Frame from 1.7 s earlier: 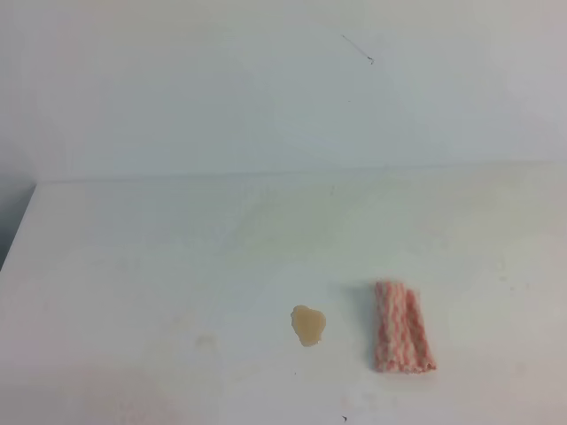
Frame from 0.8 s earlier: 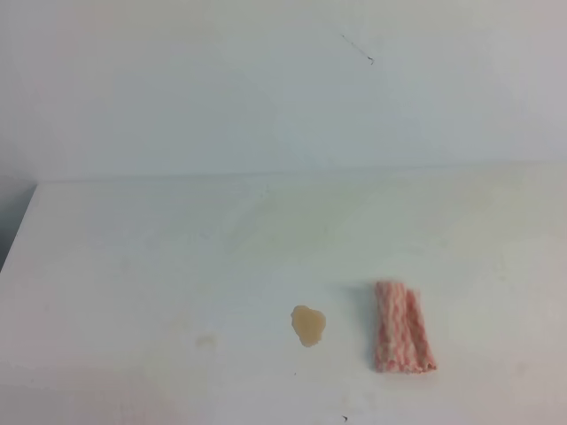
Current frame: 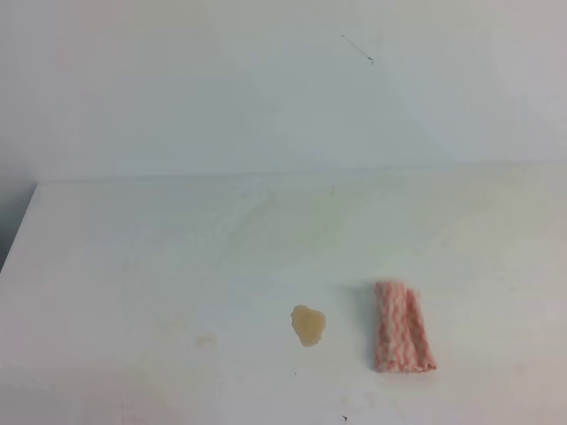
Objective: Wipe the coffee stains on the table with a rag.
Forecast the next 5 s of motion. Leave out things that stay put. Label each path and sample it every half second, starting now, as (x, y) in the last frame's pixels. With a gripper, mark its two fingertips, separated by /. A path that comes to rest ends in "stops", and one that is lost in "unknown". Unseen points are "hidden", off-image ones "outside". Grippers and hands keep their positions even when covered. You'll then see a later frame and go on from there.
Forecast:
black robot gripper: outside outside outside outside outside outside outside outside outside (441, 318)/(459, 325) (418, 327)/(429, 336)

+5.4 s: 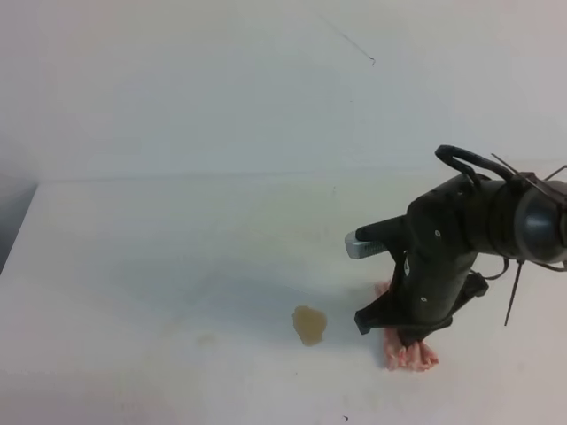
pink and white rag: (404, 328) (334, 302) (289, 330) (359, 299) (447, 302) (471, 295) (463, 325) stops
black robot gripper: (402, 334)/(408, 344) (333, 309)/(338, 320) (289, 338)/(294, 349) (358, 305)/(364, 315) (448, 311)/(454, 322) (480, 299)/(489, 310) (472, 272)/(488, 291) (519, 189)/(519, 221) (550, 181)/(564, 220) outside outside

